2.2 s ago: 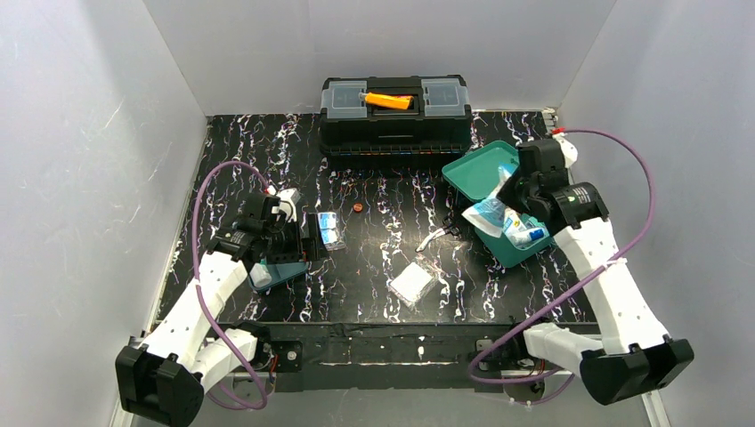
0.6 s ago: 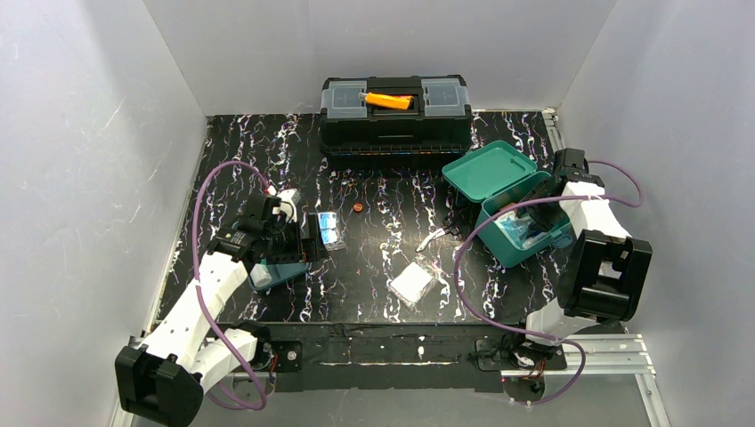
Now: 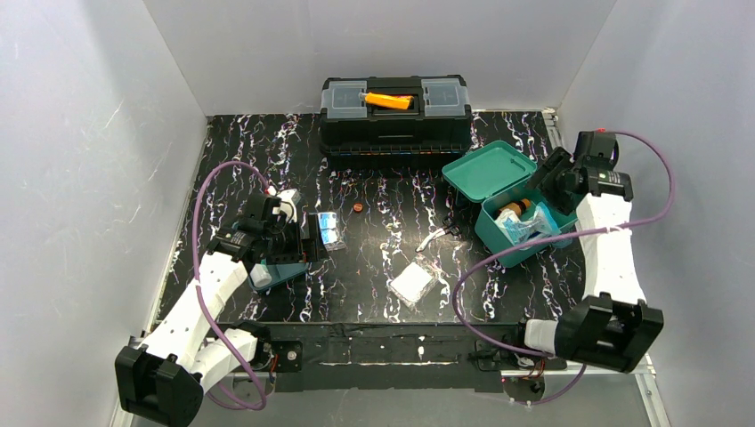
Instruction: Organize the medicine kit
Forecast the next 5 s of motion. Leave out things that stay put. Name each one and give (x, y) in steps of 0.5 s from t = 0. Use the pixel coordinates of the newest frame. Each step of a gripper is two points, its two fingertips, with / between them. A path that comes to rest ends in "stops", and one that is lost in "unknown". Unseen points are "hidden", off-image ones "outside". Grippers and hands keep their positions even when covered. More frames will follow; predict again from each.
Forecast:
white gauze packet: (413, 283) (413, 283) (413, 283) (413, 283) (413, 284) (411, 282) (409, 279) (406, 275) (425, 246) (482, 211) (518, 203)
robot's right gripper: (527, 183)/(547, 201) (467, 191)/(490, 199) (426, 241)/(451, 246) (420, 272)/(447, 280) (413, 276)/(442, 283) (417, 277)/(426, 279) (419, 277)/(419, 277) (422, 261)/(422, 261) (462, 223)/(462, 223) (520, 204)/(520, 204) (543, 200)/(543, 200)

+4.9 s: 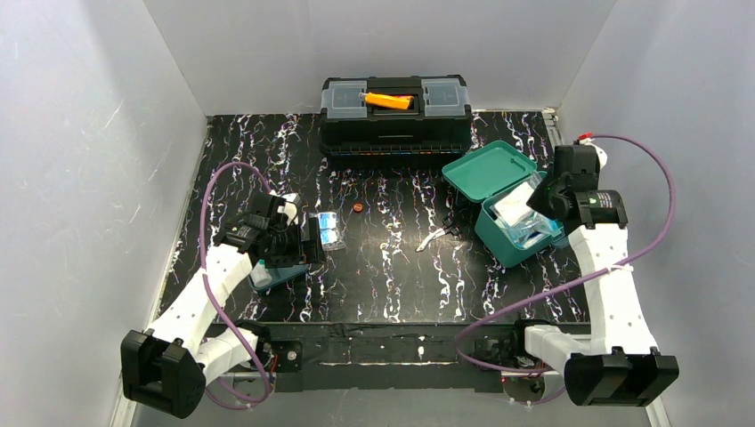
robot's left gripper: (295, 260)/(326, 260) (295, 260)/(326, 260) (295, 260)/(325, 260) (294, 261)/(325, 260) (295, 261)/(325, 261) (294, 261)/(325, 261) (293, 261)/(324, 261) (290, 259)/(321, 259) (283, 257)/(315, 256) stops
robot's right gripper: (536, 202)/(536, 202) (539, 204)/(539, 204) (526, 213)/(526, 213) (525, 201)/(537, 211) (521, 175)/(541, 188) (456, 181)/(485, 184) (389, 205)/(417, 205) (343, 220)/(369, 219) (323, 229)/(349, 225) (318, 232)/(342, 227) (326, 231)/(333, 230)

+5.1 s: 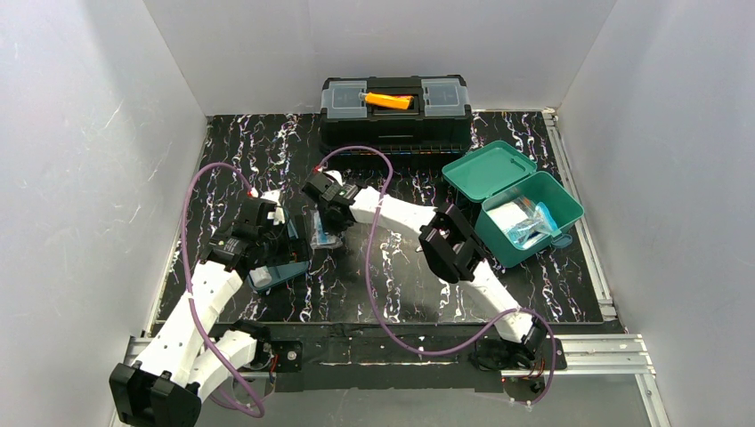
small bag of blue wipes: (327, 230) (346, 232) (381, 215) (446, 197) (497, 199) (510, 209) (509, 211) (509, 214) stops
robot's right gripper: (332, 231)/(332, 231) (351, 233)/(351, 233) (386, 214)/(386, 214) (471, 194)/(471, 194) (517, 197)/(517, 197) (528, 210)/(528, 210) (516, 224)/(516, 224) (516, 218)/(528, 227) (520, 190)/(542, 207) (481, 185)/(506, 197) (438, 206)/(465, 214)

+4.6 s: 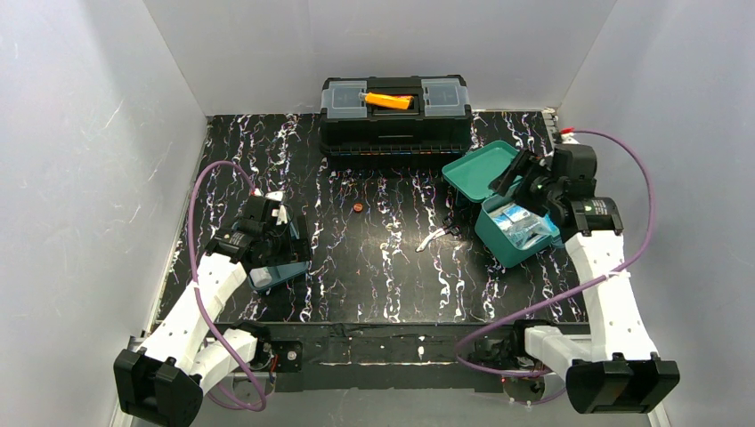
black-handled scissors: (438, 235) (438, 235) (438, 235) (438, 235) (438, 235) (438, 235) hidden hidden (398, 301) (395, 307) (392, 312)
robot's right gripper: (491, 182)/(516, 196) (443, 202)/(470, 210) (421, 224)/(449, 231) (416, 233)/(442, 241) (416, 240)/(438, 247) (419, 241)/(430, 245) (420, 248)/(422, 248) (414, 278)/(416, 278) (400, 304)/(402, 304) (396, 320)/(398, 320) (394, 322)/(402, 320)

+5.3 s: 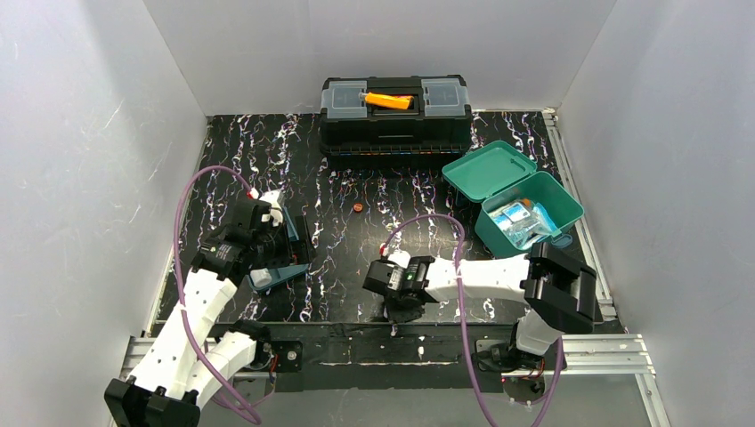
black-handled scissors: (392, 313) (398, 315) (398, 315) (398, 315) (398, 314) (397, 307) (386, 299) (371, 315) (363, 320) (362, 317) (369, 305)
robot's left gripper: (284, 255)/(317, 254) (286, 254)/(318, 253) (287, 254)/(319, 253) (288, 255)/(320, 254) (288, 255)/(320, 254) (294, 256)/(324, 256) (328, 265)/(345, 269) (350, 291)/(348, 304) (351, 305)/(350, 307) (352, 305)/(352, 305) (357, 285)/(357, 285)
robot's right gripper: (393, 321)/(404, 319) (392, 326)/(409, 325) (385, 326)/(401, 328) (381, 327)/(391, 329) (387, 329)/(387, 329) (388, 322)/(388, 322) (389, 348)/(389, 348) (381, 362)/(381, 362) (378, 362)/(378, 362) (385, 346)/(389, 330) (403, 299)/(417, 286)

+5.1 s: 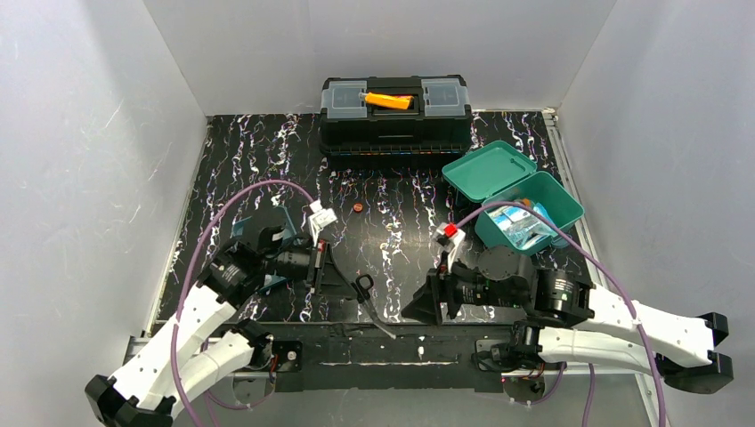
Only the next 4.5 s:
black-handled scissors: (370, 303) (369, 268) (369, 262) (369, 259) (369, 256) (374, 255) hidden hidden hidden hidden
robot's left gripper: (356, 293)/(356, 293) (354, 267)/(354, 267) (352, 258)/(352, 258) (352, 257)/(352, 257) (353, 259)/(353, 258) (346, 263)/(354, 261) (320, 262)/(341, 267) (302, 262)/(330, 270) (305, 261)/(332, 273) (305, 263)/(332, 276)
robot's right gripper: (400, 311)/(412, 296) (398, 286)/(414, 278) (391, 272)/(403, 265) (394, 267)/(397, 265) (397, 267)/(399, 266) (412, 261)/(412, 261) (458, 232)/(458, 232) (506, 207)/(506, 207) (532, 191)/(532, 191) (533, 217)/(533, 217)

